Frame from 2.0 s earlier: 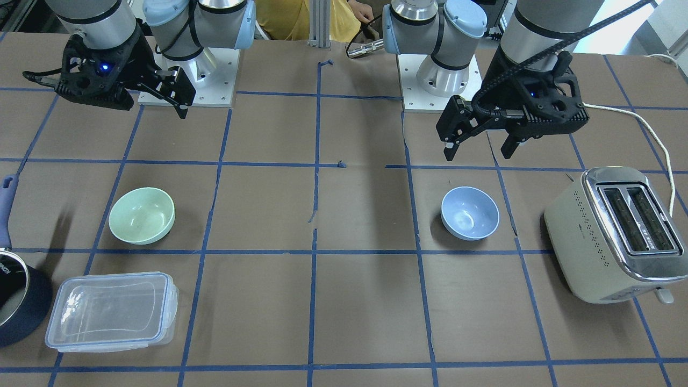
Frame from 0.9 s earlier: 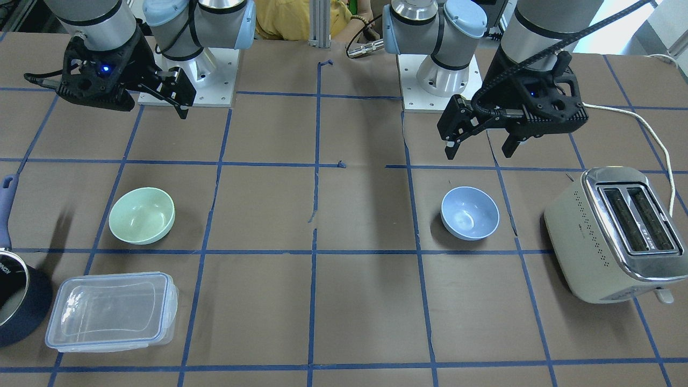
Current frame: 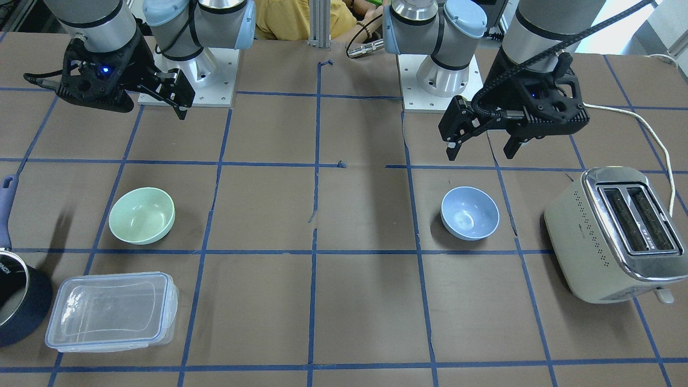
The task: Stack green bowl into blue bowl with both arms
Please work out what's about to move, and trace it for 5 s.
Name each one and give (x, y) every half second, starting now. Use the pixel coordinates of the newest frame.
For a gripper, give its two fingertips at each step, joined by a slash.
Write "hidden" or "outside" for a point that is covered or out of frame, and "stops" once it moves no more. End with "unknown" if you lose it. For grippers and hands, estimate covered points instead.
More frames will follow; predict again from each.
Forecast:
blue bowl: (470, 213) (470, 213) (470, 213) (470, 213) (468, 213) (466, 213) (465, 213) (420, 216) (373, 220) (337, 226) (327, 235)
robot's left gripper: (507, 151)/(454, 155) (507, 152)/(454, 155) (508, 154)/(456, 156) (528, 178)/(484, 179) (519, 198)/(482, 198) (506, 213)/(478, 211) (491, 215)/(488, 215) (468, 218)/(467, 218) (398, 212)/(396, 213) (358, 223)/(356, 223) (341, 237)/(339, 237)
robot's right gripper: (182, 116)/(132, 108) (183, 116)/(133, 108) (183, 116)/(133, 108) (183, 116)/(133, 108) (186, 116)/(137, 108) (186, 120)/(138, 112) (188, 129)/(141, 121) (184, 140)/(137, 132) (170, 173)/(125, 163) (176, 205)/(135, 196) (182, 226)/(143, 218)

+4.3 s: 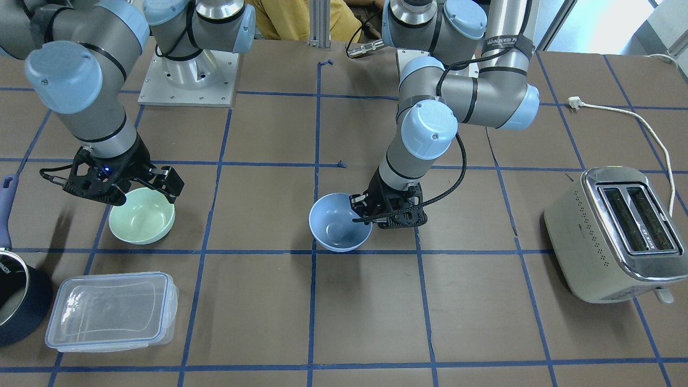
green bowl: (142, 215) (142, 215) (142, 215) (142, 215) (133, 222) (146, 232) (208, 233) (268, 235) (287, 240) (307, 246) (312, 247)
blue bowl: (341, 223) (331, 232) (321, 241) (312, 249) stops
robot's left gripper: (369, 217)/(367, 217) (341, 234)/(340, 234) (343, 239)/(338, 240) (377, 240)/(348, 243) (462, 193)/(413, 192) (501, 136)/(447, 135) (497, 143)/(444, 142) stops
robot's right gripper: (172, 197)/(130, 187) (180, 218)/(141, 209) (186, 234)/(150, 226) (174, 236)/(158, 232) (159, 237)/(157, 237) (180, 233)/(178, 232) (259, 224)/(257, 223) (307, 243)/(305, 243) (331, 251)/(329, 251) (337, 254)/(327, 250) (325, 262)/(284, 249)

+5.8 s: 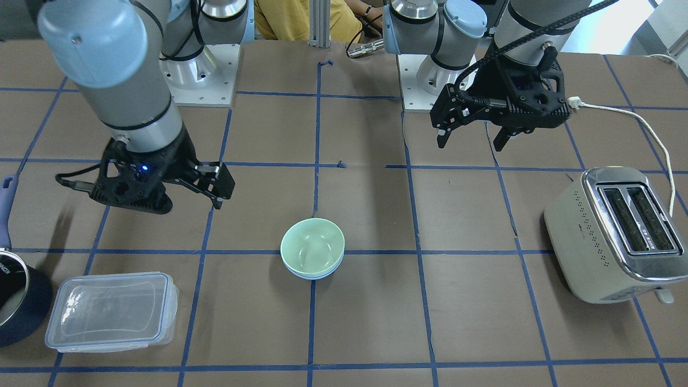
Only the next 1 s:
robot's right gripper: (219, 205)/(167, 196) (182, 149)/(129, 144) (184, 130)/(132, 125)

